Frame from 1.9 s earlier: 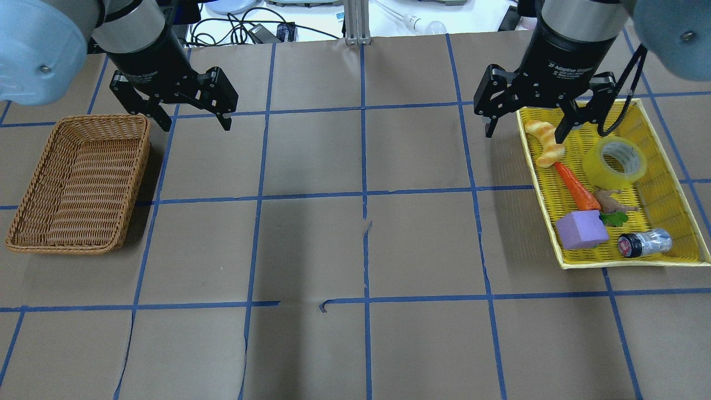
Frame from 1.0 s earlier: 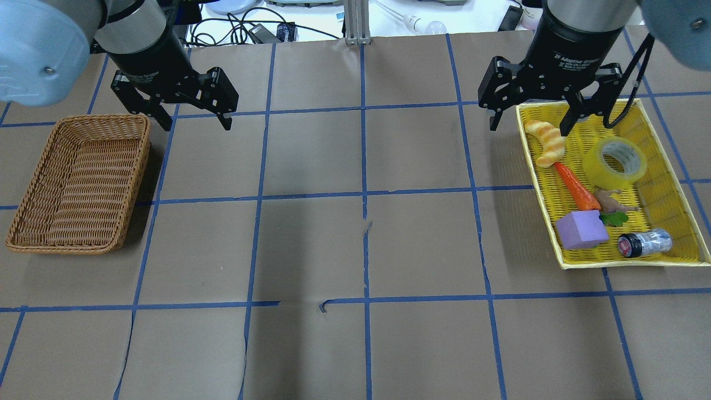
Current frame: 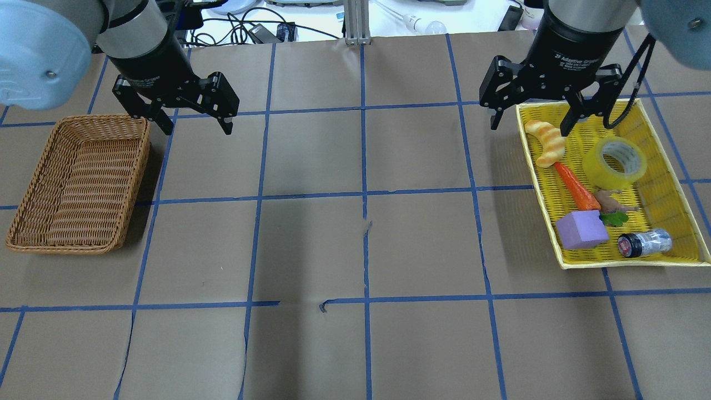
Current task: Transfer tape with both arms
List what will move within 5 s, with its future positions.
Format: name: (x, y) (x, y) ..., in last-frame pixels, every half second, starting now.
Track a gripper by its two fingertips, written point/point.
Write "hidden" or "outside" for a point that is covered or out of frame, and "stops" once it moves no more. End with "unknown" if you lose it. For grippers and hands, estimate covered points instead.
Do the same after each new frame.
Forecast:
yellow tape roll: (614, 163) (614, 163) (614, 163) (614, 163) (614, 163) (616, 161) (619, 157) (633, 140) (602, 128) (475, 146) (376, 194)
robot's right gripper: (496, 125)/(560, 131) (498, 121)/(562, 128) (559, 108)/(620, 119) (596, 113)/(645, 119) (582, 137)/(624, 140) (577, 148)/(615, 151) (594, 147)/(606, 148) (604, 129)/(615, 130) (523, 110)/(533, 113) (397, 139)/(405, 144) (328, 191)/(335, 196)

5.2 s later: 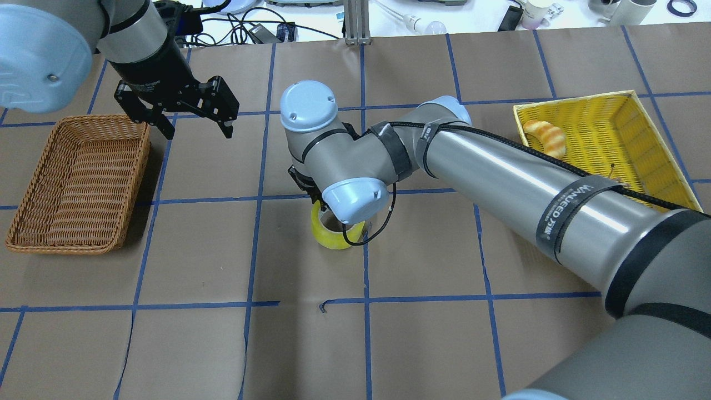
yellow tape roll: (338, 223) (325, 222) (325, 218) (325, 218) (325, 218) (325, 218) (325, 218) (315, 208) (288, 189) (188, 166) (90, 179)
robot's left gripper: (175, 136)/(228, 133) (175, 139)/(228, 137) (201, 157)/(251, 152) (238, 181)/(283, 174) (250, 193)/(291, 188) (277, 196)/(316, 191) (293, 208)/(331, 204) (303, 215)/(328, 213) (267, 187)/(276, 188) (169, 157)/(178, 159) (59, 176)/(68, 178)
robot's right gripper: (316, 205)/(323, 210) (317, 182)/(336, 194) (424, 114)/(463, 125) (511, 110)/(566, 117) (518, 128)/(576, 132) (515, 130)/(572, 130) (511, 131)/(569, 131) (517, 135)/(576, 133) stops

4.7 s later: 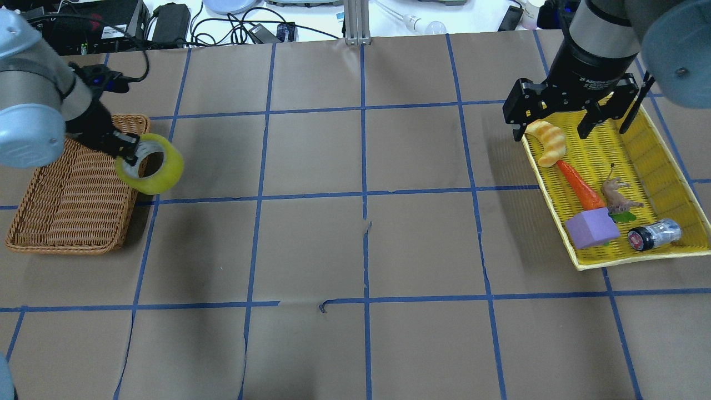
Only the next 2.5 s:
yellow tape roll: (150, 163) (72, 183) (78, 182) (84, 180) stops
robot's left gripper: (128, 160)/(138, 162) (46, 178)/(55, 180) (53, 173)/(62, 176) (53, 159)/(83, 165) (59, 130)/(102, 134) (123, 114)/(173, 110)

